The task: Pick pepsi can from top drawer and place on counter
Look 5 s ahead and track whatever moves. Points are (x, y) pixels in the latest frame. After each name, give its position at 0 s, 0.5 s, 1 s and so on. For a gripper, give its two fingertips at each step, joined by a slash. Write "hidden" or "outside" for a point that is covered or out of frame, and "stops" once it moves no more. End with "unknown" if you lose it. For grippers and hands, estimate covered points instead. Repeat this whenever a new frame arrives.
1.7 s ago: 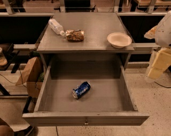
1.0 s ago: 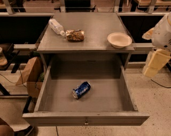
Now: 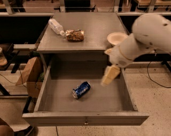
blue pepsi can: (81, 90) (81, 90) (81, 90) (81, 90) (81, 90) (80, 89) (79, 86) (80, 83) (81, 81) (86, 77) (103, 63)
robot gripper with yellow fingers: (103, 85)/(104, 52) (94, 84)/(91, 53) (84, 83)/(77, 54) (78, 85)/(68, 57) (77, 92)/(70, 66) (74, 97)/(69, 74) (71, 95)/(68, 78) (70, 92)/(68, 79) (70, 88)/(69, 77) (75, 85)/(73, 73) (90, 73)/(87, 61)

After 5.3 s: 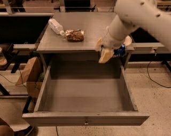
blue pepsi can: (114, 51) (117, 34) (118, 19) (114, 13) (112, 15) (114, 16) (118, 19) (118, 19) (117, 19) (118, 17) (120, 19)
robot gripper with yellow fingers: (100, 63)/(96, 50) (106, 47)/(101, 35) (106, 31)/(103, 19) (102, 22)/(101, 11) (99, 20)/(98, 10) (101, 21)/(101, 10) (104, 20)/(108, 10) (105, 16)/(111, 7) (106, 12)/(114, 5) (107, 10)/(116, 3) (110, 10)/(118, 4)

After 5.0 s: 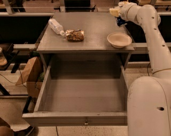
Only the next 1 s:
blue pepsi can: (120, 19) (118, 20) (116, 22)
robot gripper with yellow fingers: (110, 10)/(118, 4) (107, 13)/(117, 6) (104, 15)/(115, 7)

